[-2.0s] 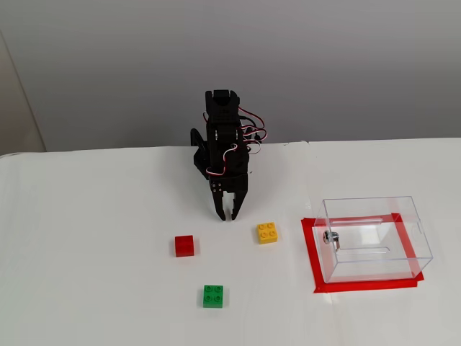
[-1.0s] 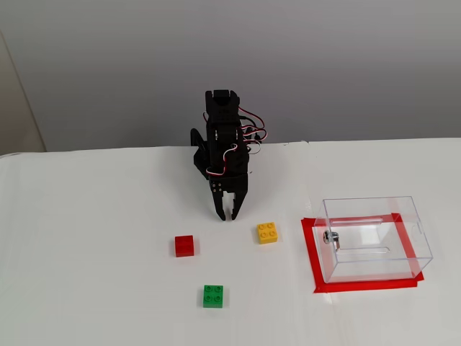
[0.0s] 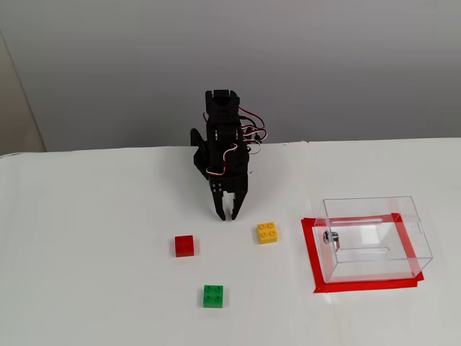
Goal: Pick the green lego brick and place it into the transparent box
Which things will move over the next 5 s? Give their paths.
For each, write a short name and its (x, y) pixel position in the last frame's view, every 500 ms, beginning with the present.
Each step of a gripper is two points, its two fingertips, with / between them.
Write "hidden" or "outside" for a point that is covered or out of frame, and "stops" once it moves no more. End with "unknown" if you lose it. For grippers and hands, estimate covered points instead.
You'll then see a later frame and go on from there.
black gripper: (224, 220)/(233, 219) (224, 220)/(233, 219) (225, 221)/(235, 221) (227, 226)/(237, 226) (227, 255)/(238, 254) (226, 277)/(237, 276) (210, 284)/(233, 284) (193, 286)/(234, 287) (194, 292)/(237, 292) (196, 295)/(238, 294) (204, 301)/(238, 299)

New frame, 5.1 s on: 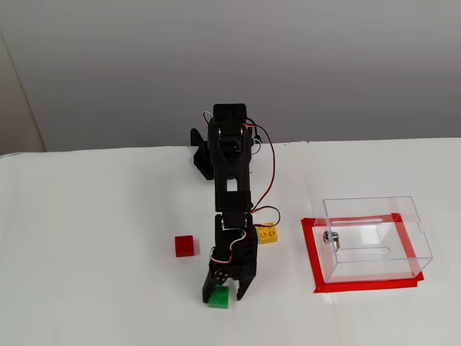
green lego brick: (219, 297) (228, 297) (226, 280) (248, 249) (292, 227) (342, 211) (359, 215) (362, 228) (354, 249) (343, 230) (343, 230)
black gripper: (205, 302)/(238, 300) (215, 303)/(238, 300) (212, 287)/(237, 285) (234, 258)/(260, 254) (281, 239)/(302, 230) (334, 224)/(349, 209) (353, 228)/(365, 212) (362, 237)/(373, 219) (368, 245)/(380, 223) (375, 234)/(380, 224) (347, 220)/(352, 216)

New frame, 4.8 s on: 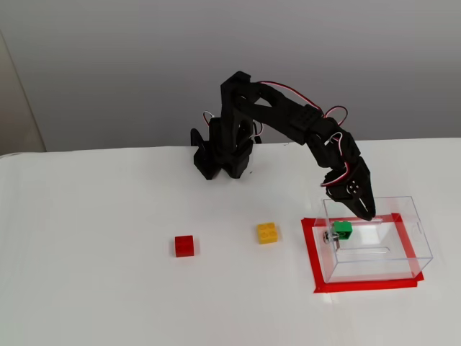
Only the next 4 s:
black gripper: (370, 220)/(374, 216) (314, 220)/(319, 218) (249, 213)/(256, 213) (229, 221)/(236, 221) (230, 230)/(236, 230) (232, 226)/(238, 226) (232, 220)/(237, 220) stops

